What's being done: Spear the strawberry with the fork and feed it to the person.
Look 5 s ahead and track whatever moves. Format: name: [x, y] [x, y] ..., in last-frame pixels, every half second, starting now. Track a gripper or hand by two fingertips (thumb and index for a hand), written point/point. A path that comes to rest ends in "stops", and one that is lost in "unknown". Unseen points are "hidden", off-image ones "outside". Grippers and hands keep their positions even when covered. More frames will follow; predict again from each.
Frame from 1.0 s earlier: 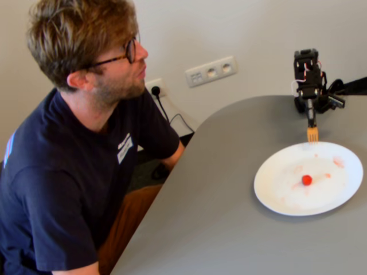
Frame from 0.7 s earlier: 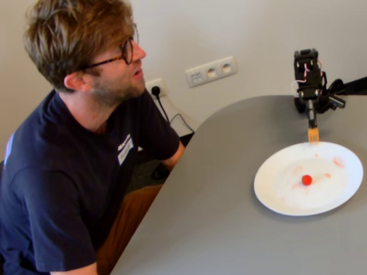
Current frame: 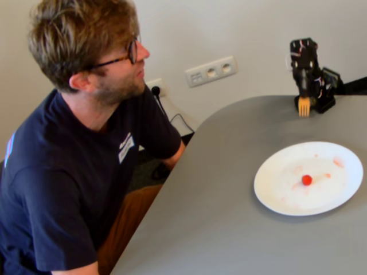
red strawberry: [307, 180] [307, 180] [307, 180] [307, 180] [307, 180] [307, 180] [307, 180] [307, 180] [307, 180] [307, 178] [306, 156]
small wooden fork: [304, 101] [305, 128] [305, 149] [308, 158] [312, 153] [316, 140] [316, 139] [304, 148] [301, 156] [304, 165] [303, 146]
black robot gripper: [304, 96]/[304, 99] [304, 124]/[305, 126] [305, 145]/[306, 147] [308, 154]/[308, 155] [311, 149]/[312, 151] [315, 135]/[316, 137] [315, 134]/[316, 136] [303, 144]/[304, 145] [300, 151]/[302, 153] [303, 162]/[304, 163] [302, 145]/[304, 146]

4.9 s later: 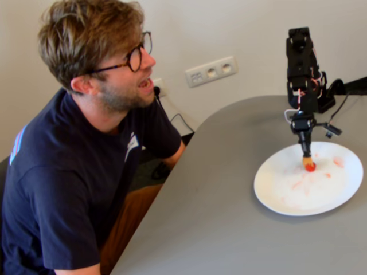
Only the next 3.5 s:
red strawberry: [310, 166] [288, 116] [239, 79] [190, 63] [166, 66] [141, 69] [140, 70] hidden
small wooden fork: [307, 157] [286, 103] [243, 67] [200, 54] [177, 56] [154, 58] [155, 54] [196, 11]
black robot gripper: [307, 156]/[308, 157] [285, 100]/[287, 103] [242, 64]/[243, 69] [198, 51]/[198, 58] [173, 54]/[173, 61] [149, 57]/[149, 64] [155, 52]/[155, 59] [193, 10]/[194, 17]
human hand: outside outside outside outside outside [335, 48]/[335, 42] [356, 26]/[357, 21] outside

